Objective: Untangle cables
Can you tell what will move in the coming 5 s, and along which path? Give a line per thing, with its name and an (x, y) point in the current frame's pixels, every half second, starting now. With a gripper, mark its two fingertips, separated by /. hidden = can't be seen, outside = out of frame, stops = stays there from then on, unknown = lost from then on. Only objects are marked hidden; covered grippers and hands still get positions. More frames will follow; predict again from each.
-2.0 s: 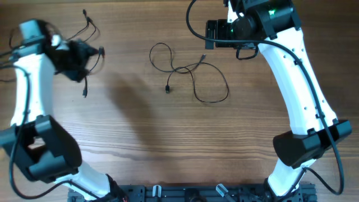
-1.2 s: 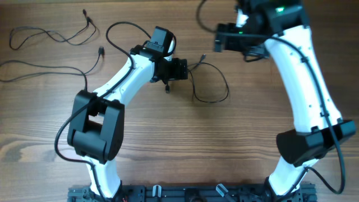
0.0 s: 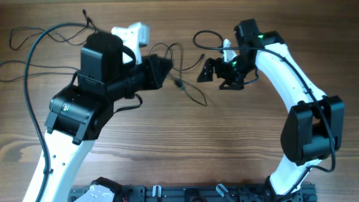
thin black USB cable: (181, 70) (173, 93) (172, 93) (171, 86) (158, 59) (114, 68) (100, 89) (149, 70) (155, 93) (166, 99) (168, 103)
robot's left gripper: (172, 62)/(172, 62) (163, 84)/(176, 81) (170, 83)/(182, 76) (171, 80)/(171, 80) (152, 25)/(152, 25) (62, 28)/(62, 27) (75, 58)/(75, 58) (132, 42)/(132, 42) (153, 77)/(167, 71) (156, 88)/(175, 84) (179, 90)/(196, 92)
robot's right gripper: (199, 80)/(220, 87) (193, 77)/(214, 85) (193, 77)/(214, 85) (194, 77)/(215, 85) (195, 78)/(216, 85) (195, 78)/(216, 86) (195, 78)/(216, 85) (191, 81)/(211, 87) (190, 80)/(209, 86) (188, 74)/(202, 83) (225, 69)/(242, 84)

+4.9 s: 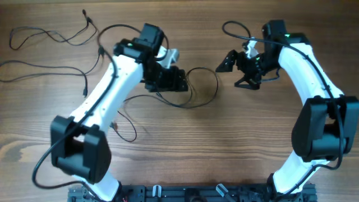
thin black USB cable: (168, 103) (169, 102) (169, 102) (176, 99) (197, 58) (139, 72) (82, 85) (60, 101) (48, 116) (51, 120) (56, 122)
robot's left gripper: (170, 89)/(187, 89) (198, 101)/(214, 107) (200, 102)/(208, 107) (204, 109)/(204, 109) (180, 18)/(181, 18) (114, 10)/(114, 10) (28, 51)/(27, 51) outside outside outside (13, 104)/(17, 90)
robot's right gripper: (217, 71)/(235, 84) (250, 71)/(266, 90) (251, 71)/(267, 89) (254, 57)/(269, 74) (259, 43)/(276, 57) stops

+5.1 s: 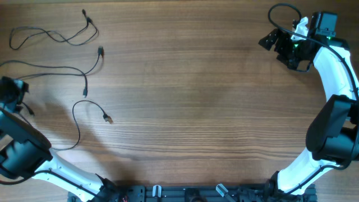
thin black USB cable: (57, 122) (58, 123) (58, 124) (64, 126) (71, 128) (71, 120) (71, 106) (42, 113) (40, 116) stops
robot's left gripper: (21, 106)/(26, 92) (23, 114)/(28, 102) (36, 112)/(36, 112) (62, 101)/(63, 97) (78, 115)/(97, 95) (90, 115)/(90, 115) (57, 92)/(57, 92) (11, 116)/(10, 115) (3, 123)/(1, 116) (51, 87)/(53, 59) (120, 81)/(145, 67)

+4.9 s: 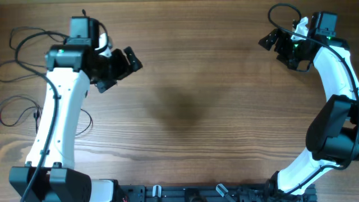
robot's left gripper: (117, 81)/(141, 65) (120, 81)/(145, 67) (119, 81)/(145, 68) (119, 81)/(145, 68) (119, 81)/(145, 68) (119, 81)/(145, 68) (119, 81)/(145, 68) (119, 81)/(145, 68) (119, 81)/(145, 68) (104, 82)/(132, 70) (100, 118)/(129, 115)
robot's right gripper: (260, 43)/(277, 57) (255, 60)/(270, 79) (270, 107)/(297, 119) (270, 123)/(296, 137) (239, 121)/(266, 107) (241, 113)/(271, 98) (257, 104)/(287, 102) (260, 104)/(292, 102) stops

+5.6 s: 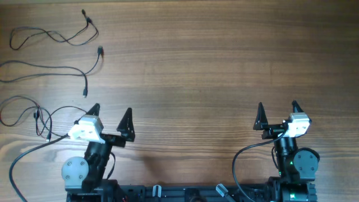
robot's left gripper: (99, 104)/(129, 107) (96, 100)/(126, 103) (94, 107)/(124, 107) stops

